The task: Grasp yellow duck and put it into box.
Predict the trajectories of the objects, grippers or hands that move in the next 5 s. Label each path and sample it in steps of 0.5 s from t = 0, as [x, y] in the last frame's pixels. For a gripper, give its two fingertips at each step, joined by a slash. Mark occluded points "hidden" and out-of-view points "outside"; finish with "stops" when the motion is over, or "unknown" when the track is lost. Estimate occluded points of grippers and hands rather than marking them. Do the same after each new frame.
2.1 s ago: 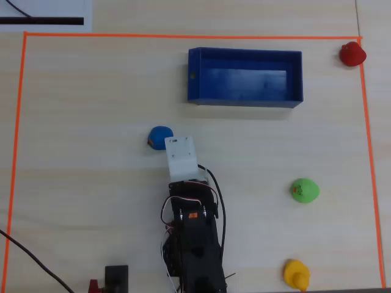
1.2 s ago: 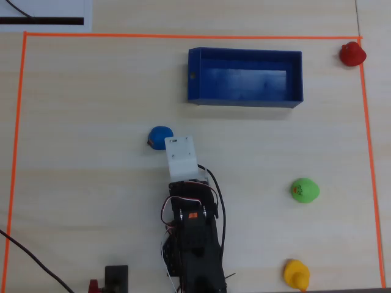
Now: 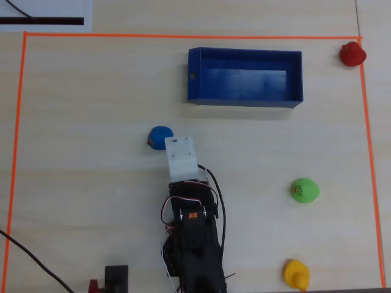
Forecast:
gripper: [188, 181]/[187, 182] [192, 181]/[192, 181] [253, 117]/[253, 117] outside [302, 292]/[319, 261] [301, 291]/[324, 258] outside/[319, 255] outside/[324, 260] [285, 291]/[304, 250] [288, 292]/[306, 252] [287, 291]/[299, 255]

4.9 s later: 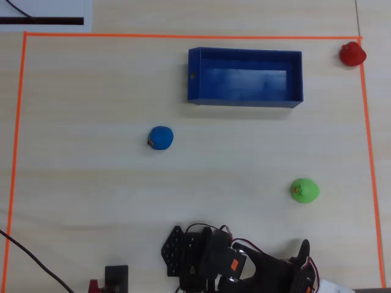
yellow rubber duck: hidden hidden hidden [343, 137] hidden hidden hidden hidden hidden hidden [256, 74]
gripper: [287, 292]/[303, 252] outside/[296, 290] [349, 264]/[351, 260] [311, 115]/[309, 111] [257, 72]/[254, 69] [255, 68]/[252, 66] [261, 72]/[251, 64] [264, 73]/[247, 61] [281, 41]/[278, 37] [190, 138]/[190, 138] [187, 176]/[187, 176]

